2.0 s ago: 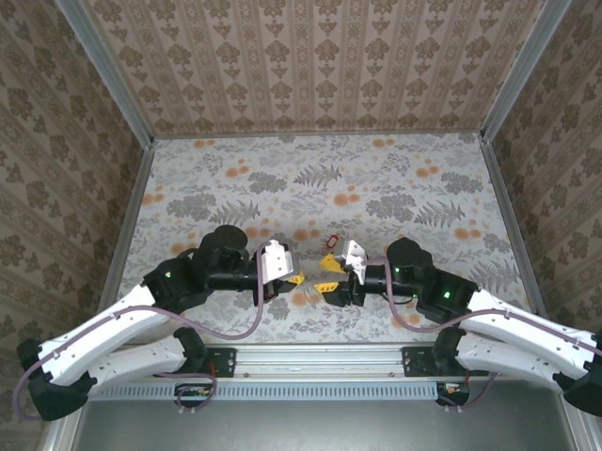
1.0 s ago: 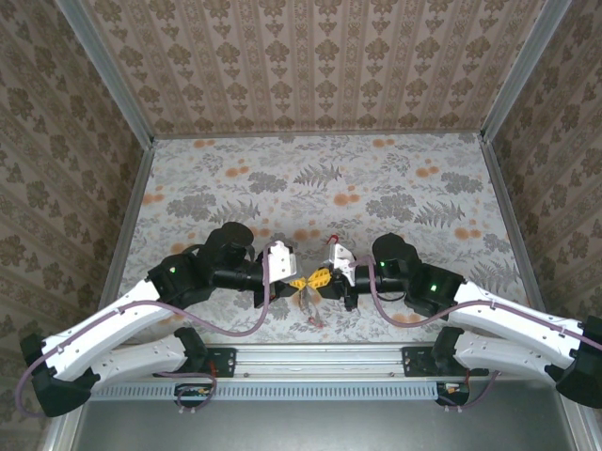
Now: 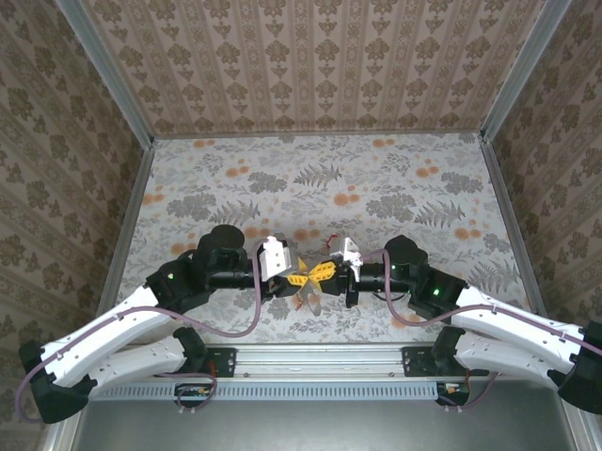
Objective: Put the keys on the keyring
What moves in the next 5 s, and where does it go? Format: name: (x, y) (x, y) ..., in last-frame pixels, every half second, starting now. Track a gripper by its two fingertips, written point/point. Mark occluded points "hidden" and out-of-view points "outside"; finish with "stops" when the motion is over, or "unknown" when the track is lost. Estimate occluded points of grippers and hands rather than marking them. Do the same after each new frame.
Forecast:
metal keyring plate: (310, 295) (307, 297) (305, 299) (302, 297) (301, 289) (299, 281) (296, 273) (294, 268) stops
key with red tag: (300, 303) (301, 307) (303, 311) (303, 310) (300, 304) (297, 298) (294, 291) (291, 287) stops
robot's left gripper: (306, 270)/(307, 281) (306, 274)/(306, 274) (296, 278)/(296, 279) (297, 280)/(297, 280) (296, 274)/(296, 274) (284, 257)/(284, 257) (283, 252)/(283, 252) (283, 251)/(283, 251) stops
robot's right gripper: (309, 277)/(309, 276) (309, 274)/(309, 273) (330, 256)/(344, 232) (320, 224)/(339, 215) (318, 228)/(338, 225) (324, 235)/(344, 230) (327, 247)/(339, 244) (328, 250)/(339, 247) (329, 250)/(336, 247) (329, 248)/(331, 247) (326, 246)/(327, 245)

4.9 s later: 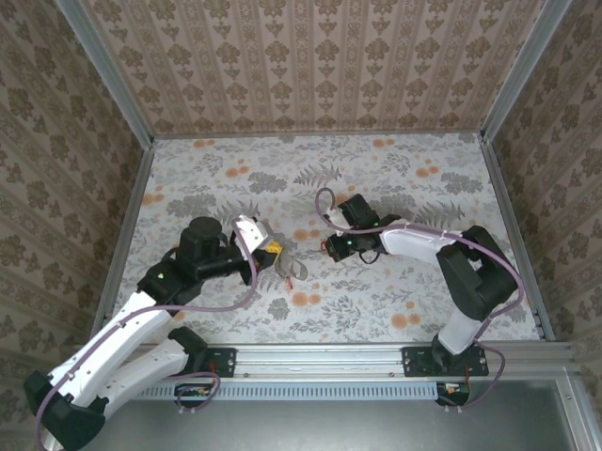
metal keyring plate: (292, 266) (296, 272) (301, 279) stops
key with red tag: (289, 281) (295, 290) (301, 299) stops
key with red tag: (325, 247) (320, 248) (316, 249) (311, 253) (306, 257) (304, 260) stops
robot's left gripper: (280, 248)/(280, 249) (281, 249)/(281, 250) (293, 259)/(293, 259) (297, 262)/(297, 263) stops
robot's right gripper: (328, 249)/(329, 249) (325, 240)/(325, 240) (320, 242)/(320, 241) (312, 259)/(312, 258) (309, 251)/(309, 251) (307, 257)/(307, 256) stops

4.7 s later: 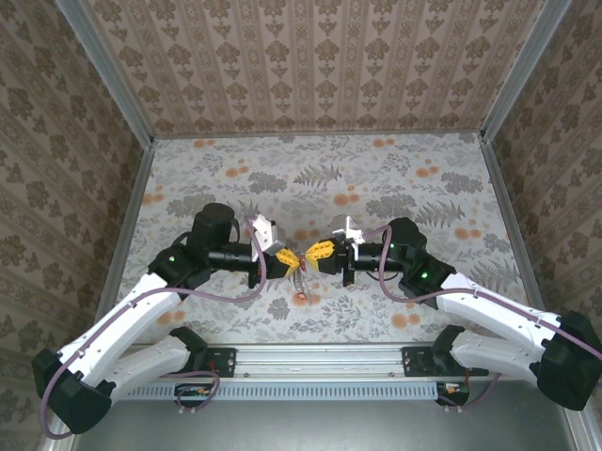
metal keyring plate: (301, 282) (302, 282) (302, 282) (301, 282) (301, 282) (301, 281) (298, 278) (290, 271) (289, 272) (287, 275) (286, 276)
key with red tag: (302, 295) (301, 295) (300, 295) (301, 295) (301, 295) (300, 293) (297, 289) (292, 281) (291, 289) (285, 292) (284, 291)
key with red tag: (303, 263) (303, 264) (304, 265) (304, 266) (304, 266) (304, 267) (310, 267) (324, 269) hidden (340, 298) hidden
robot's left gripper: (298, 264)/(298, 264) (298, 264)/(298, 265) (298, 264)/(298, 265) (298, 265)/(298, 265) (298, 265)/(298, 265) (298, 265)/(298, 265) (298, 265)/(298, 265) (293, 257)/(293, 257) (280, 253)/(280, 253) stops
robot's right gripper: (306, 256)/(306, 255) (305, 259)/(305, 258) (306, 259)/(306, 258) (306, 260)/(306, 259) (306, 260)/(306, 259) (306, 258)/(306, 257) (307, 258)/(307, 257) (323, 255)/(323, 254) (350, 279)/(351, 279) (348, 285)/(349, 284) (331, 294)/(339, 288)

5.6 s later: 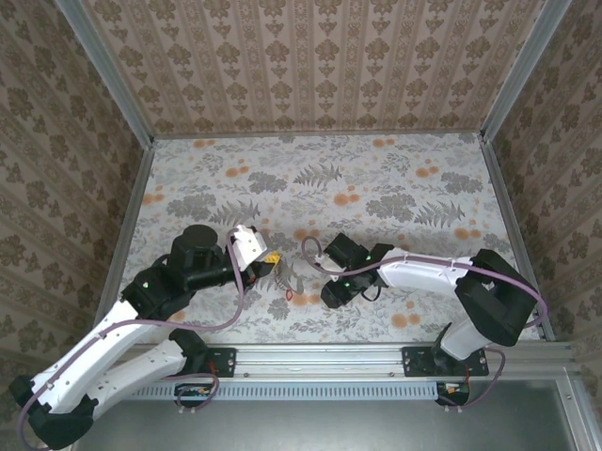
robot's right gripper: (327, 300)/(335, 294) (329, 296)/(332, 293) (328, 299)/(333, 294) (331, 297)/(332, 296) (315, 270)/(316, 270) (333, 284)/(334, 283) (342, 294)/(352, 289) (335, 288)/(347, 281) (339, 301)/(348, 293) (339, 301)/(345, 294) (336, 298)/(341, 294)

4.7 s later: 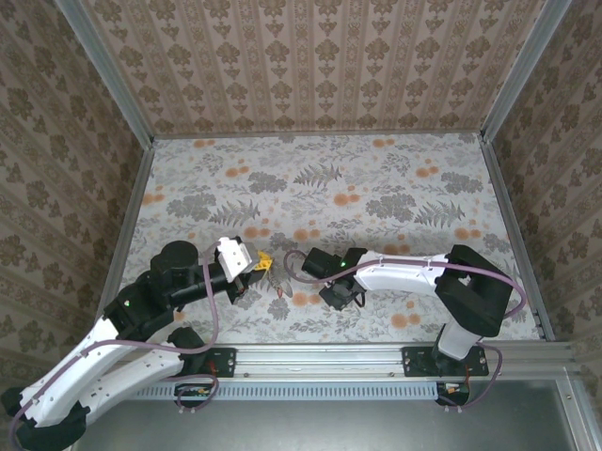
metal keyring plate: (278, 279) (278, 279) (278, 279) (283, 282) (295, 291) (303, 296) stops
key with red tag: (279, 292) (279, 291) (278, 291) (282, 294) (293, 304) (302, 309) (307, 306) stops
robot's left gripper: (271, 260)/(271, 260) (271, 260)/(271, 260) (270, 260)/(270, 260) (275, 263)/(275, 263) (296, 277)/(296, 277) (303, 281)/(303, 281) stops
robot's right gripper: (337, 298)/(342, 293) (337, 297)/(340, 294) (339, 292)/(339, 292) (333, 276)/(333, 276) (317, 277)/(318, 276) (312, 271)/(313, 270) (310, 272)/(310, 271) (308, 276)/(308, 275) stops

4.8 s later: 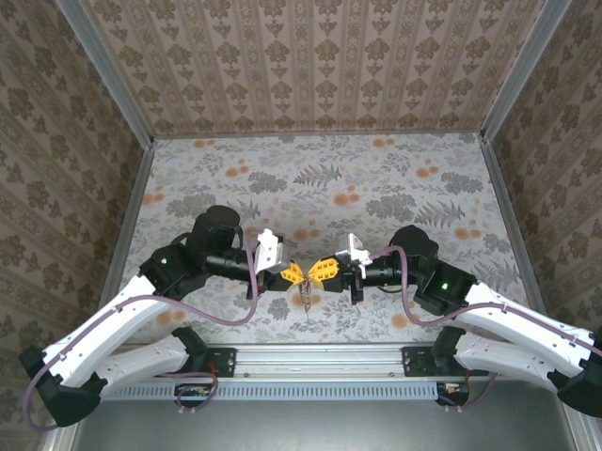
robot's right gripper: (309, 276)/(309, 275) (308, 276)/(308, 275) (309, 275)/(309, 274) (309, 275)/(309, 274) (308, 275)/(308, 274) (306, 277)/(306, 276) (307, 280)/(307, 279) (308, 287)/(308, 286) (308, 289)/(308, 288) (312, 296)/(312, 288) (324, 287)/(325, 277)

